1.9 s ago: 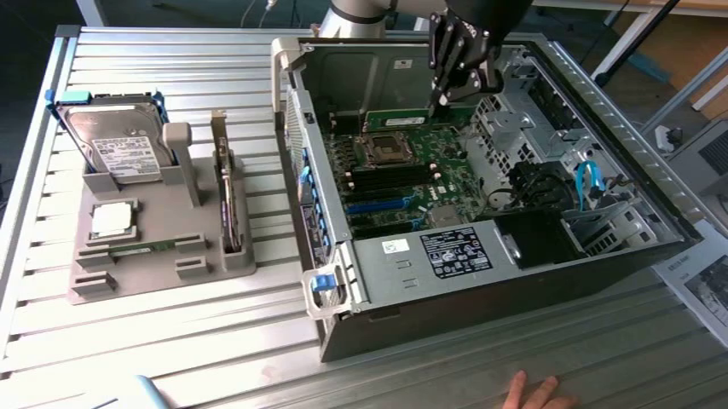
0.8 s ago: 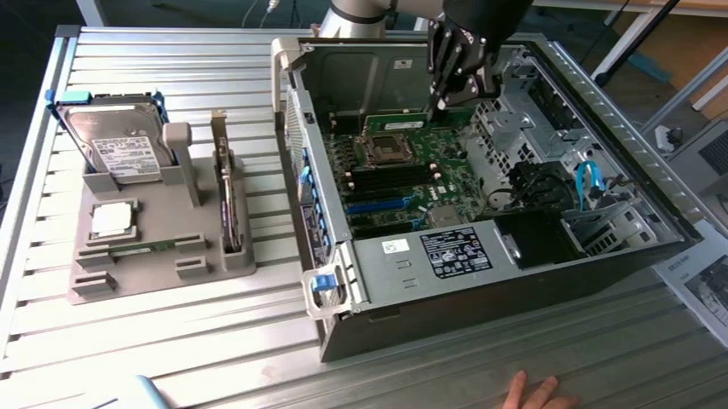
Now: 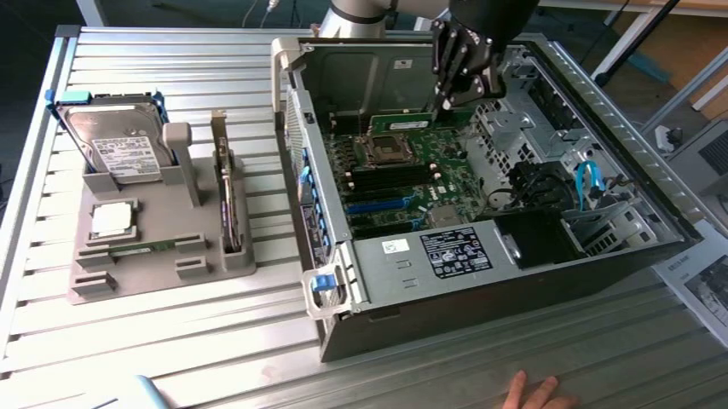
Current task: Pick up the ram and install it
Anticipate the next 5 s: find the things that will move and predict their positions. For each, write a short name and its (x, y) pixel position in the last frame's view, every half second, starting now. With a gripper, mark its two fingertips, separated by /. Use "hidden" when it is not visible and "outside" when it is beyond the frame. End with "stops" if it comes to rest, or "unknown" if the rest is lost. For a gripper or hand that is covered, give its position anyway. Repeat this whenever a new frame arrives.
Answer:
green RAM stick: (423, 122) (424, 122) (424, 121) (423, 119) (422, 116) (420, 114) (418, 112) (416, 111) stops
black robot gripper: (435, 122)/(433, 116) (435, 122)/(434, 116) (435, 121)/(434, 115) (434, 119)/(433, 113) (432, 116)/(431, 111) (431, 114)/(430, 109) (429, 112)/(428, 107) stops

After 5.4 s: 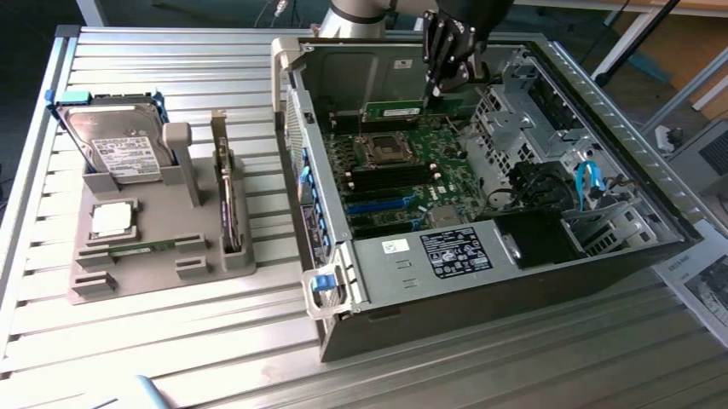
green RAM stick: (413, 109) (414, 114) (415, 119) (416, 124) (414, 130) (412, 135) (409, 141) (407, 147) (405, 153) (403, 159) (400, 162)
black robot gripper: (424, 109)/(423, 103) (425, 114)/(424, 108) (427, 119)/(425, 113) (428, 124)/(427, 118) (425, 130)/(424, 124) (422, 136)/(421, 130) (420, 141)/(419, 135) (417, 147)/(416, 141) (415, 153)/(414, 147) (413, 159)/(412, 155) (411, 162)/(409, 158)

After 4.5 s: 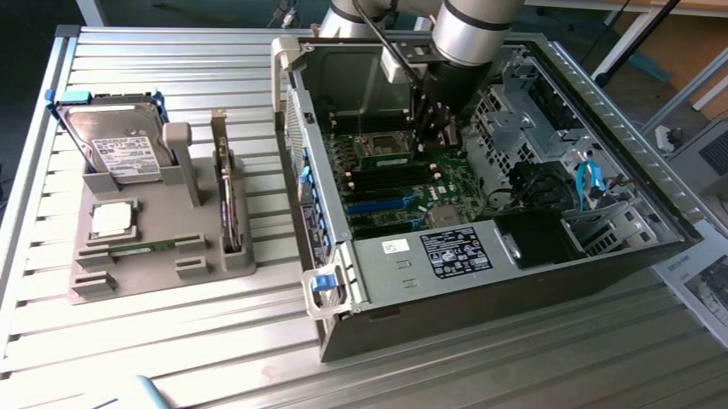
black robot gripper: (413, 159)/(412, 155) (411, 162)/(409, 158) (409, 166)/(408, 161) (408, 168)/(407, 163) stops

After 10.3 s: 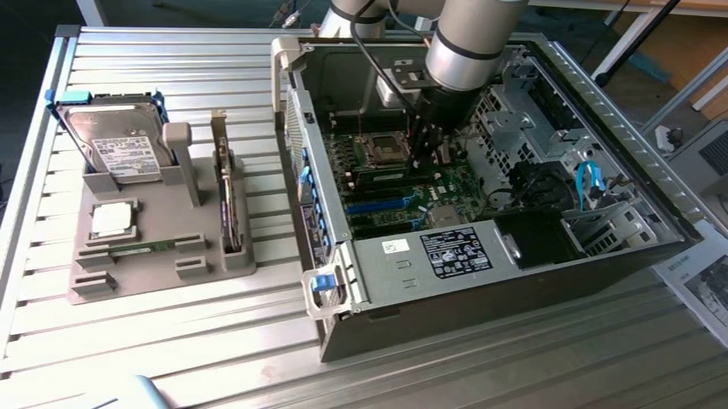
black robot gripper: (406, 175)/(405, 170) (406, 176)/(405, 172) (405, 178)/(404, 172) (405, 178)/(404, 173) (405, 178)/(404, 173) (406, 178)/(405, 169) (408, 177)/(406, 166) (409, 176)/(407, 162) (411, 171)/(409, 156) (413, 166)/(410, 150) (415, 160)/(412, 144)

